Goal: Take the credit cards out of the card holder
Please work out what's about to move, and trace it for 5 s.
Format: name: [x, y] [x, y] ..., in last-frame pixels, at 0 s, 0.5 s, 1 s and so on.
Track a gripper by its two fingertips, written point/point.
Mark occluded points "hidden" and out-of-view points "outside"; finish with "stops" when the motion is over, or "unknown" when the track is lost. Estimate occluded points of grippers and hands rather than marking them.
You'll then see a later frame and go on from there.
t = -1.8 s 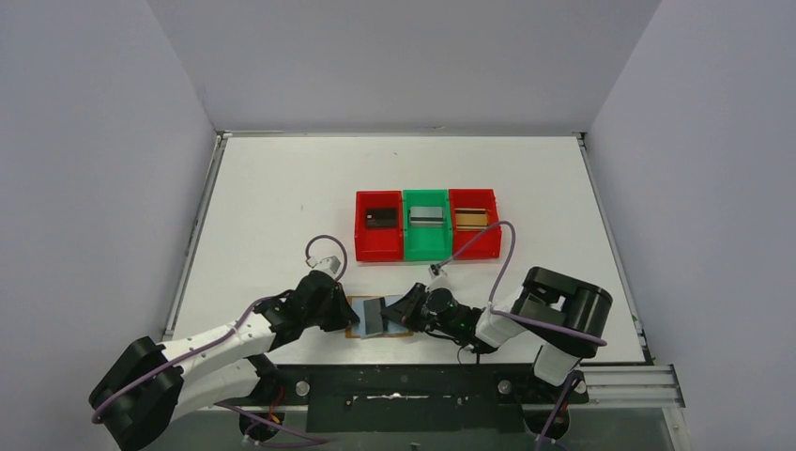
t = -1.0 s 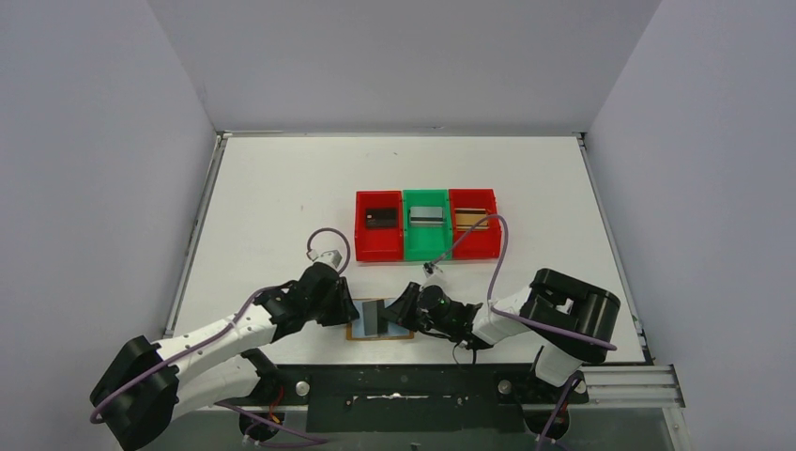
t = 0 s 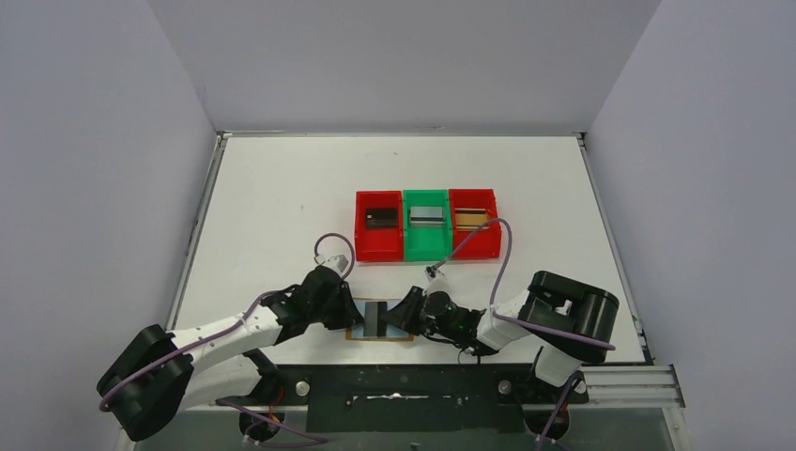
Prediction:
black credit card: [376, 319] [378, 317] [379, 314] [382, 311] [385, 309] [393, 303] [398, 299] [402, 276] hidden [384, 218] [384, 213]
robot's left gripper: [364, 320]/[364, 320] [364, 320]/[364, 320] [356, 317]/[361, 316] [351, 315]/[359, 313] [352, 318]/[357, 318] [345, 319]/[356, 317] [329, 289]/[356, 283] [268, 254]/[296, 238] [265, 257]/[294, 242] [260, 257]/[290, 240] [259, 256]/[288, 240]
robot's right gripper: [381, 318]/[382, 319] [380, 320]/[381, 321] [387, 318]/[387, 318] [384, 311]/[385, 311] [387, 311]/[387, 311] [396, 304]/[396, 304] [403, 306]/[403, 306] [405, 282]/[405, 282] [395, 242]/[395, 242] [380, 224]/[380, 224] [375, 216]/[375, 216]

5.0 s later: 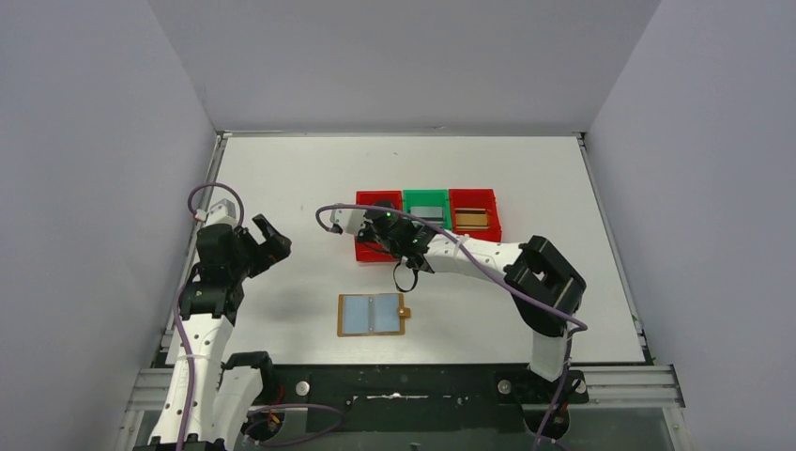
robot's right gripper: [375, 217]/[375, 217] [378, 216]/[378, 216] [380, 213]/[380, 213] [381, 213]/[382, 211] [381, 219]/[384, 206] [381, 221]/[386, 204] [377, 220]/[393, 200] [353, 283]/[383, 275] [340, 311]/[368, 308] [343, 311]/[365, 309] [351, 308]/[365, 307]

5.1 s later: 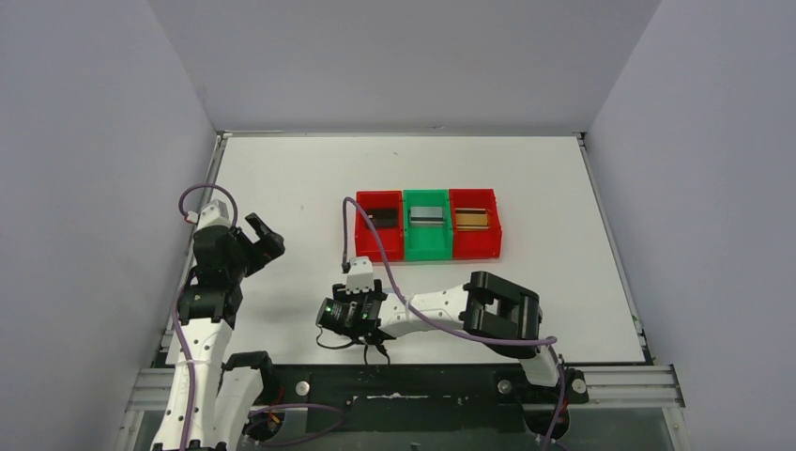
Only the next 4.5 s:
brown card holder with blue pockets: hidden [372, 311] [372, 311] [372, 311] [372, 311] [373, 309] [374, 307] [377, 312] [386, 324] [386, 324]
robot's left gripper: [250, 254]/[280, 236] [250, 254]/[280, 236] [252, 254]/[282, 237] [254, 254]/[283, 237] [255, 254]/[285, 237] [257, 254]/[286, 238] [257, 254]/[287, 238] [260, 254]/[289, 238] [266, 257]/[295, 242] [258, 257]/[288, 241]
robot's right gripper: [347, 309]/[366, 307] [347, 310]/[362, 308] [344, 302]/[376, 297] [365, 311]/[395, 308] [372, 312]/[391, 311] [375, 311]/[397, 310] [375, 311]/[402, 310] [380, 316]/[395, 317] [379, 316]/[416, 318] [464, 240]/[499, 255]

